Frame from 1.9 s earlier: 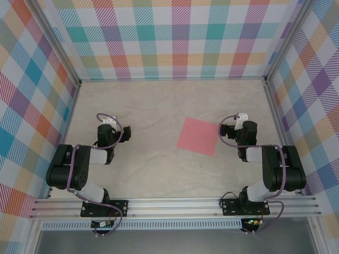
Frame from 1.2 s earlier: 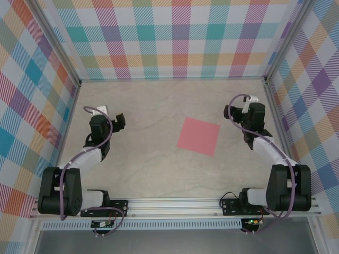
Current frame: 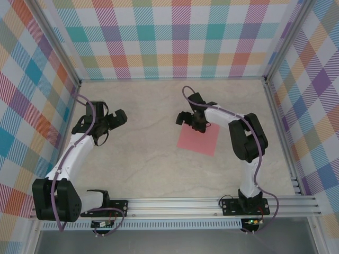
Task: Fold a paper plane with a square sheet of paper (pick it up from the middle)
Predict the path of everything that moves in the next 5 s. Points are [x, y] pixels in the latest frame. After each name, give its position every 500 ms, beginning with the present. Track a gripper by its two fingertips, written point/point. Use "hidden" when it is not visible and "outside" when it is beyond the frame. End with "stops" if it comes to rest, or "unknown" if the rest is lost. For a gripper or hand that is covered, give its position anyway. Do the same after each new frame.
pink square paper sheet: [199, 136] [193, 150] stops
robot's left gripper: [106, 124]/[123, 116] [107, 126]/[124, 118] [108, 127]/[125, 119] [109, 128]/[125, 120] [110, 128]/[126, 121] [110, 128]/[126, 120] [110, 128]/[126, 120] [111, 128]/[127, 120] [111, 128]/[127, 120] [112, 128]/[128, 120] [116, 136]/[130, 127]
robot's right gripper: [179, 124]/[195, 129] [168, 141]/[185, 145] [178, 147]/[195, 142] [181, 154]/[197, 146] [184, 153]/[199, 145] [184, 152]/[199, 145] [185, 152]/[199, 145] [184, 151]/[199, 145] [184, 155]/[199, 149] [186, 155]/[199, 149] [185, 152]/[191, 150]

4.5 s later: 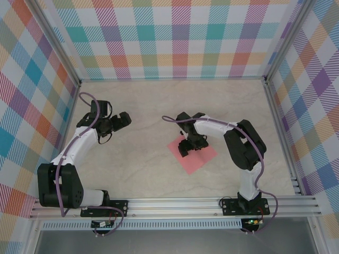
pink square paper sheet: [192, 150] [191, 150] [175, 144] [179, 146] stops
robot's left gripper: [112, 128]/[128, 120] [116, 136]/[130, 127] [130, 141]/[140, 133] [144, 142]/[154, 136] [157, 144]/[166, 139] [164, 142]/[170, 139] [169, 141]/[174, 138] [167, 140]/[171, 138] [167, 139]/[170, 137] [169, 140]/[171, 138] [170, 140]/[172, 138]
robot's right gripper: [186, 155]/[199, 149] [185, 152]/[191, 150] [170, 142]/[173, 142] [181, 141]/[186, 143] [186, 141]/[195, 144] [184, 143]/[193, 145] [182, 143]/[193, 145] stops

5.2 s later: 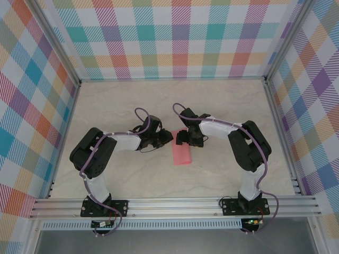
robot's right gripper: [180, 145]/[194, 147] [180, 146]/[194, 147] [180, 147]/[194, 147] [180, 146]/[194, 147] [180, 146]/[194, 147] [180, 147]/[194, 147] [180, 147]/[194, 147] [180, 146]/[194, 147] [180, 146]/[194, 147] [180, 145]/[194, 146] [179, 140]/[188, 142]

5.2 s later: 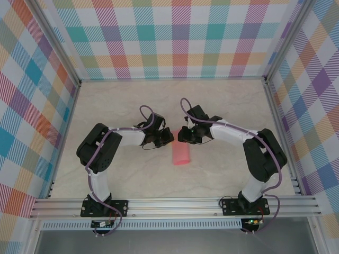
robot's right gripper: [179, 140]/[183, 141] [180, 140]/[180, 140] [182, 142]/[184, 143] [186, 144]/[187, 144] [188, 137]/[190, 137] [181, 139]/[182, 139] [190, 135]/[191, 135] [180, 131]/[181, 131] [185, 131]/[186, 132] [189, 131]/[191, 132] [186, 146]/[186, 147]

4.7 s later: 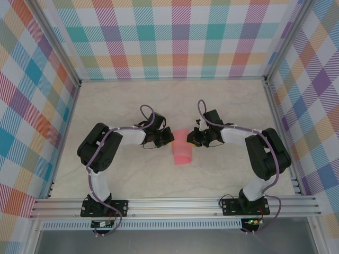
pink square paper sheet: [182, 147] [182, 147] [182, 147] [182, 147] [182, 147] [182, 147] [183, 147] [182, 146] [180, 146] [174, 144] [173, 143]
robot's left gripper: [173, 141]/[173, 141] [173, 141]/[173, 141] [173, 141]/[173, 141] [173, 141]/[173, 141] [173, 141]/[173, 141] [173, 141]/[173, 141] [174, 140]/[174, 140] [171, 137]/[174, 136] [158, 141]/[162, 139] [161, 147]/[163, 146] [173, 152]/[173, 152]
robot's right gripper: [187, 141]/[187, 142] [186, 149]/[187, 150] [187, 153]/[187, 153] [190, 158]/[190, 158] [185, 148]/[186, 148] [187, 157]/[187, 157] [192, 163]/[193, 163] [187, 152]/[188, 152] [183, 158]/[184, 158] [175, 150]/[176, 151] [179, 147]/[179, 147]

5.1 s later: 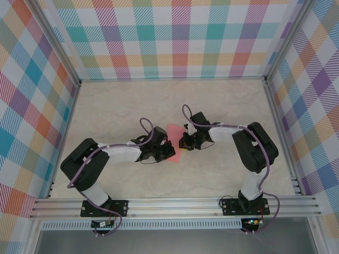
robot's left gripper: [174, 154]/[174, 154] [178, 154]/[178, 154] [176, 156]/[176, 156] [176, 156]/[176, 156] [176, 157]/[176, 157] [176, 156]/[176, 156] [176, 156]/[176, 156] [176, 156]/[176, 156] [180, 149]/[180, 149] [181, 149]/[181, 149] [179, 154]/[179, 154]
robot's right gripper: [179, 148]/[179, 148] [179, 149]/[179, 149] [179, 147]/[179, 147] [180, 140]/[180, 140] [182, 132]/[182, 132] [187, 123]/[187, 123] [180, 135]/[180, 135] stops

